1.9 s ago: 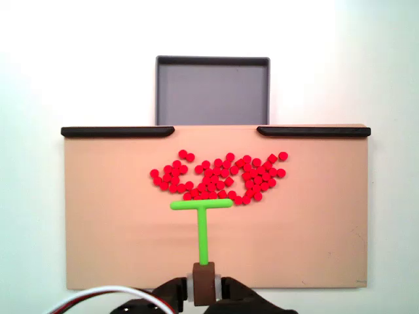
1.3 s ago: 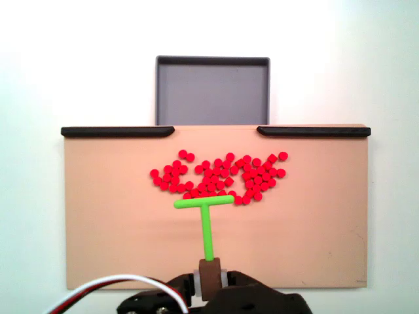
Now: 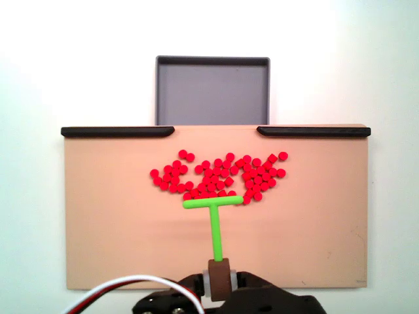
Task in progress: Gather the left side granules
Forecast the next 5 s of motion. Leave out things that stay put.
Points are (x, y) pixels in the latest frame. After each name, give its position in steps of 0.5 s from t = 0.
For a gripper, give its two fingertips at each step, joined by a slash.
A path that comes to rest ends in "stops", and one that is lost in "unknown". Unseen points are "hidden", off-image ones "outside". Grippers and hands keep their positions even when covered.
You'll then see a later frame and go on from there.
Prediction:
green T-shaped pusher with brown handle: (216, 245) (206, 246) (156, 241) (117, 233) (86, 207) (93, 193) (97, 184) (98, 183) (101, 183) (105, 184) (107, 183)
black robot gripper: (206, 281)/(234, 279) (185, 276)/(212, 282) (126, 266)/(152, 279) (81, 243)/(96, 264) (50, 207)/(56, 232) (57, 190)/(63, 214) (63, 178)/(67, 201) (66, 176)/(69, 199) (70, 176)/(72, 198) (73, 176)/(76, 198) (76, 175)/(79, 197)

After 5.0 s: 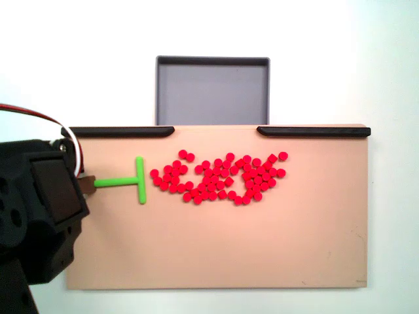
green T-shaped pusher with brown handle: (107, 183) (107, 183) (110, 181) (125, 177) (136, 175) (145, 175) (153, 173) (160, 172) (149, 194) (138, 215) (204, 256)
pile of red granules: (219, 178) (219, 178) (219, 178) (222, 178) (225, 177) (227, 177) (229, 177) stops
black robot gripper: (76, 175)/(79, 197) (76, 175)/(79, 197) (80, 173)/(83, 195) (97, 167)/(98, 189) (110, 166)/(111, 187) (122, 165)/(122, 186) (132, 164)/(134, 184) (140, 163)/(141, 183) (122, 197)/(132, 218) (104, 232)/(123, 252) (191, 291)/(219, 290)

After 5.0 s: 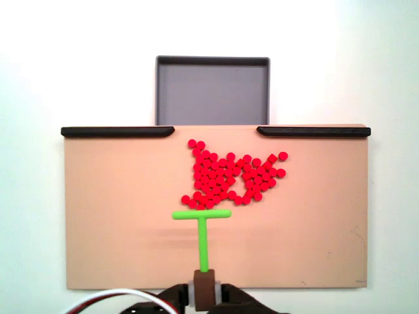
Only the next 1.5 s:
green T-shaped pusher with brown handle: (204, 256) (225, 257) (227, 255) (228, 254)
black robot gripper: (191, 291)/(219, 290) (211, 291)/(239, 291) (212, 288)/(239, 290) (213, 287)/(239, 290)

